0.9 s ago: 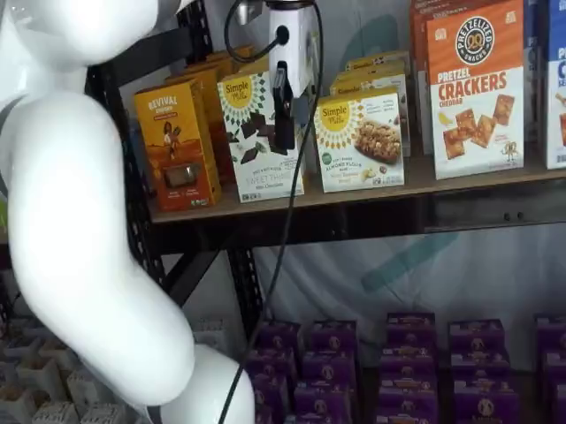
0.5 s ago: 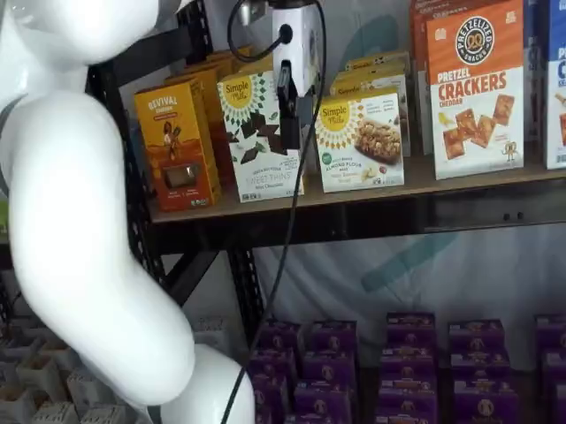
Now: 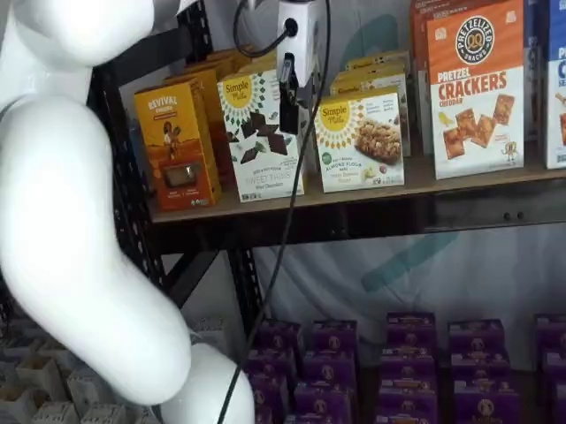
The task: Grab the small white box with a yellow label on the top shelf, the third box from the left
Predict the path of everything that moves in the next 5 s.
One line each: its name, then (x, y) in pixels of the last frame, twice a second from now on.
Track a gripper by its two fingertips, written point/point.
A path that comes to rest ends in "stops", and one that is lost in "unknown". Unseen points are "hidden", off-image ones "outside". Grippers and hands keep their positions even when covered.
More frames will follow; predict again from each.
gripper: (289, 131)/(303, 100) (306, 110)/(318, 78) (317, 109)/(327, 82) (322, 116)/(331, 91) (324, 123)/(332, 100) (325, 127)/(334, 106) (327, 132)/(336, 112) (329, 135)/(337, 114) (328, 133)/(335, 116) stops

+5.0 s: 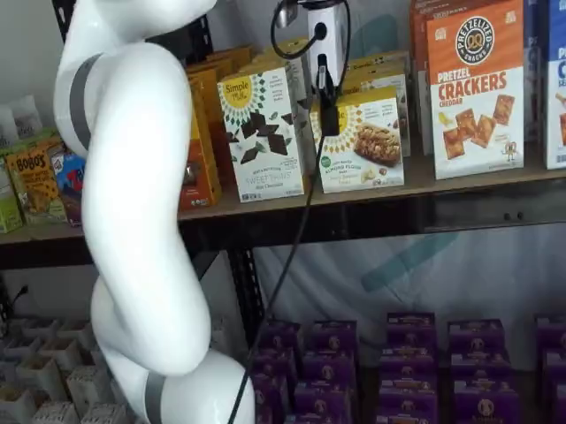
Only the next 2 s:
white and yellow snack bar box: (357, 140) (358, 141) (358, 142) (349, 147) (339, 153)
gripper: (330, 131)/(334, 120) (332, 129)/(335, 121) (332, 129)/(335, 122) (326, 130)/(329, 124) (312, 136)/(316, 130)

